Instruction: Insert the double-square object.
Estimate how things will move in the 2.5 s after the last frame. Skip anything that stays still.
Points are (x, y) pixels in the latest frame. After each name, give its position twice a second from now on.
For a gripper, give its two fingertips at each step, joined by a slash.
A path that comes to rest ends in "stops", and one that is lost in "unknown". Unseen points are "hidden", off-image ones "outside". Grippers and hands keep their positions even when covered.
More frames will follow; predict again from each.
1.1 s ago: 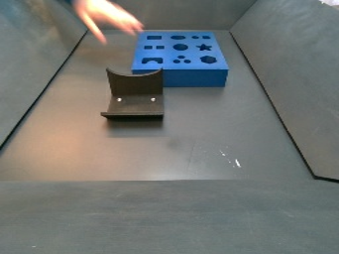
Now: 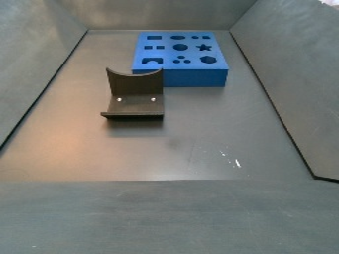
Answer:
purple double-square peg: hidden (173, 5) (163, 11) (156, 18) (152, 28) (157, 35)
robot gripper: outside outside outside (161, 13)/(161, 10) (156, 26)/(156, 22) (160, 37)/(160, 33)

